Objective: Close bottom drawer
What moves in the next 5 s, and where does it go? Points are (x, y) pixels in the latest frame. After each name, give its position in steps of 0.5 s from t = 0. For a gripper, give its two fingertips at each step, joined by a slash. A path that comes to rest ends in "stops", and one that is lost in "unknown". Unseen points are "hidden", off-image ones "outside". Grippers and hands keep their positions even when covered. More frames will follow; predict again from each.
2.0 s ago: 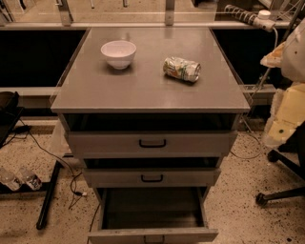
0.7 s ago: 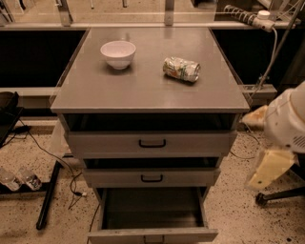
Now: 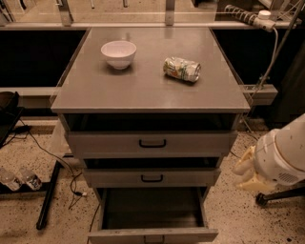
robot gripper with yellow fingers: (234, 171)/(237, 185) (223, 183)/(227, 194) (213, 195)/(216, 203) (205, 202)/(208, 207) (203, 198)/(204, 203) (200, 199)/(202, 204) (196, 208)/(197, 213) (196, 216)/(197, 221) (196, 222)/(197, 226) (195, 226)/(196, 230) (194, 231)/(196, 235)

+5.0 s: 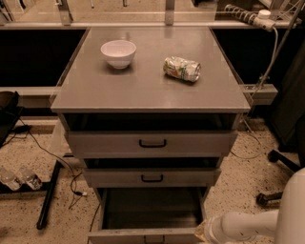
grey drawer with black handle: (152, 217) (152, 217) (152, 217) (152, 217) (152, 217) (152, 216) (152, 212) (152, 207) (152, 201) (152, 198) (152, 197)
robot gripper with yellow fingers: (194, 231)/(196, 235) (193, 234)/(194, 238) (191, 238)/(193, 242) (190, 241)/(191, 242) (189, 241)/(191, 242) (188, 238)/(191, 242) (186, 229)/(189, 242) (183, 220)/(186, 230) (180, 210)/(182, 217) (178, 205)/(180, 209) (179, 207)/(181, 211)

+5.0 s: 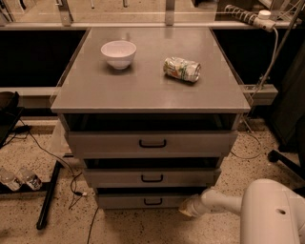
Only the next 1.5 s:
robot gripper with yellow fingers: (179, 207)/(181, 211) (184, 223)/(183, 229) (180, 230)/(180, 234) (183, 224)/(179, 239)

